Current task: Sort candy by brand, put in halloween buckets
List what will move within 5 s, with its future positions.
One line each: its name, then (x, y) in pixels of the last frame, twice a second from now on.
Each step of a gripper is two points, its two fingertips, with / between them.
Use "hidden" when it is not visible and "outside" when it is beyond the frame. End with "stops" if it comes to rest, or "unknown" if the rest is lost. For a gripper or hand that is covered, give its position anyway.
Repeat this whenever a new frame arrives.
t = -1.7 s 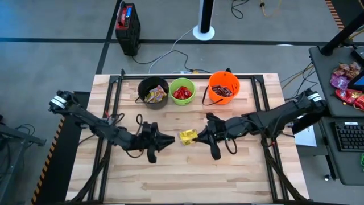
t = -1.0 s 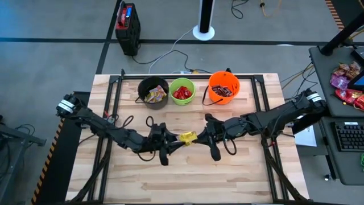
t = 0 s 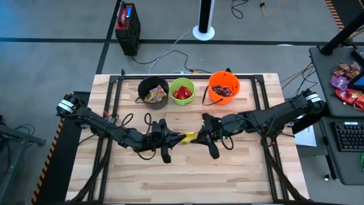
yellow candy packet: (188, 138) (173, 117) (159, 100) (150, 95) stops
robot's left gripper: (186, 135)/(186, 135) (183, 123)/(183, 123) (148, 89)/(148, 89) (150, 85)/(150, 85) (155, 91)/(156, 92) (162, 111)/(162, 113) (148, 114)/(147, 117) (138, 109)/(138, 111) (135, 113)/(134, 115) (140, 116)/(139, 118) (143, 117)/(143, 119)
robot's right gripper: (191, 141)/(190, 140) (192, 134)/(192, 128) (193, 124)/(194, 117) (193, 102)/(196, 98) (195, 99)/(198, 95) (195, 108)/(195, 101) (208, 111)/(207, 105) (211, 107)/(211, 101) (213, 100)/(214, 94) (223, 101)/(223, 96) (222, 97)/(225, 93)

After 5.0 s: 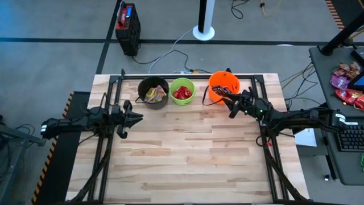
robot's right gripper: (222, 97)/(225, 93) (221, 99)/(224, 95) (221, 99)/(224, 95) (221, 99)/(224, 95) (221, 99)/(224, 95) (221, 99)/(224, 95) (221, 99)/(224, 95) (221, 99)/(224, 95) (222, 103)/(224, 98) (233, 106)/(233, 101) (241, 104)/(240, 98)

